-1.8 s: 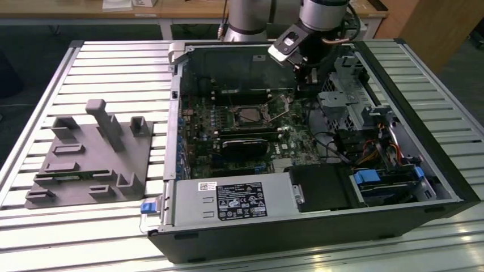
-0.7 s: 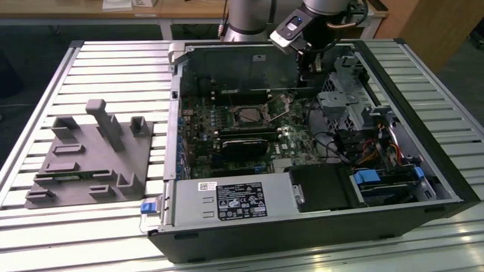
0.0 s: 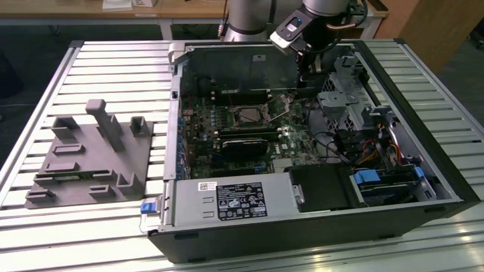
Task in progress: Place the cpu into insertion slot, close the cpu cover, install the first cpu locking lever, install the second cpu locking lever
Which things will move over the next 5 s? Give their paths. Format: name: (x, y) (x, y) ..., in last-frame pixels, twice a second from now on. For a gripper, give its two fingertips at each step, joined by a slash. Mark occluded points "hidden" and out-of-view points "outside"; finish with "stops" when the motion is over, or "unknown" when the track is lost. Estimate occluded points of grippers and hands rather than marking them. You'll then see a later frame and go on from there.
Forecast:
gripper: (299, 92)/(299, 92) (299, 92)/(299, 92) (298, 94)/(298, 94) (297, 97)/(297, 97) (297, 98)/(297, 98) (296, 100)/(296, 100) (295, 103)/(295, 103) (294, 105)/(294, 105) stops

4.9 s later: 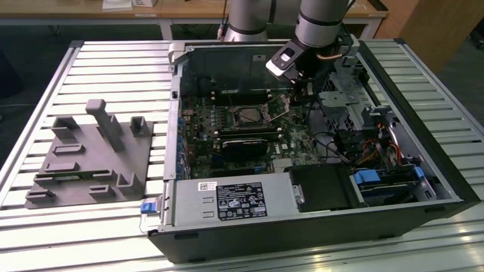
metal CPU socket cover: (278, 108) (278, 108) (276, 107) (275, 106) (274, 106) (270, 105) (263, 106) (254, 109) (251, 114) stops
gripper: (294, 108)/(294, 108) (293, 109)/(293, 108) (287, 109)/(287, 109) (285, 109)/(285, 109) (282, 109)/(282, 109) (276, 110)/(276, 110) (271, 110)/(271, 110) (266, 110)/(266, 110) (264, 111)/(264, 110) (263, 111)/(263, 111) (258, 113)/(258, 113)

